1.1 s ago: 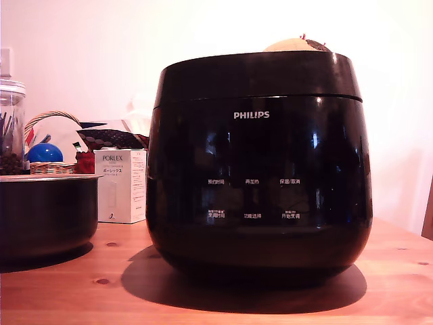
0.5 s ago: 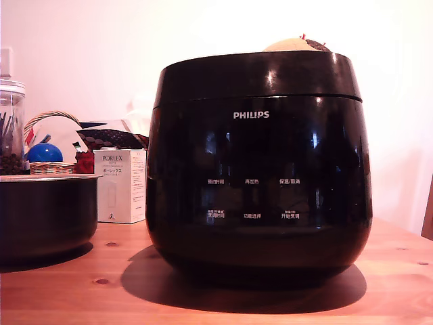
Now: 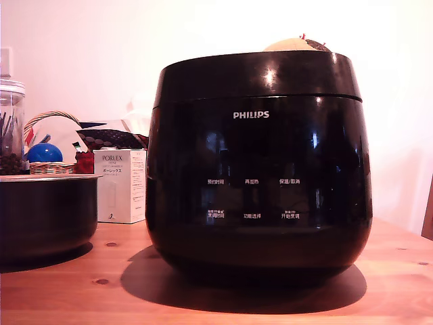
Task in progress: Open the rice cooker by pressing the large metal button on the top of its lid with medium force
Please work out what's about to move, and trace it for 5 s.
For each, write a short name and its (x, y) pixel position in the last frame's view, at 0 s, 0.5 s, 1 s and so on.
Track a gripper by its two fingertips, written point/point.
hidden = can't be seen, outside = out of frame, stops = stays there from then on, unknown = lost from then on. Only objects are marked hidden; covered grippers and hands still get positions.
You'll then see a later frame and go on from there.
black rice cooker lid: (257, 79) (257, 79) (257, 79) (257, 79) (257, 79) (257, 79) (257, 79) (257, 79) (257, 62) (256, 49) (256, 46)
black robot gripper: outside outside outside outside (256, 38)/(259, 33) (258, 50)/(262, 47) (264, 58)/(267, 55) (264, 59)/(267, 57) outside outside outside

